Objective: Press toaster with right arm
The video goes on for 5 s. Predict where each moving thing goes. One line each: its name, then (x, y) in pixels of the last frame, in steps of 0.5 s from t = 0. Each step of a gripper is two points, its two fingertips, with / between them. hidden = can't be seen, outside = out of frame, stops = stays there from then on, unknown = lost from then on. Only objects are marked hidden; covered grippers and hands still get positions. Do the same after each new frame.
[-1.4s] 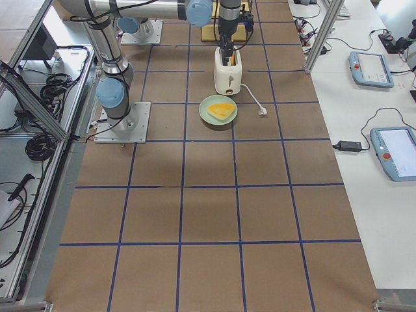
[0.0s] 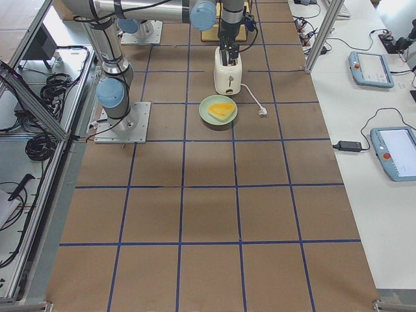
black robot gripper: (228, 54)/(230, 54) (233, 61)/(235, 61) (239, 69)/(241, 69) (237, 75)/(239, 75) (235, 79)/(237, 79) (234, 80)/(236, 80) (233, 79)/(235, 79) (231, 81)/(233, 81) (230, 82)/(232, 82) stops

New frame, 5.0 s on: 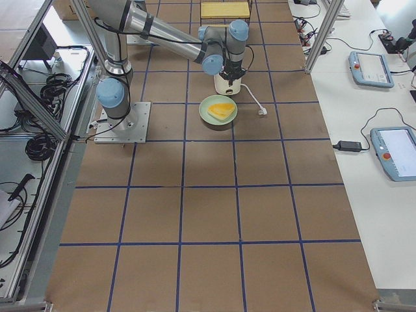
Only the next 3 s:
black robot gripper: (229, 85)/(231, 85) (230, 86)/(232, 86) (230, 87)/(232, 87) (232, 83)/(234, 83) (237, 65)/(239, 65) (230, 58)/(232, 58) (222, 50)/(224, 50)

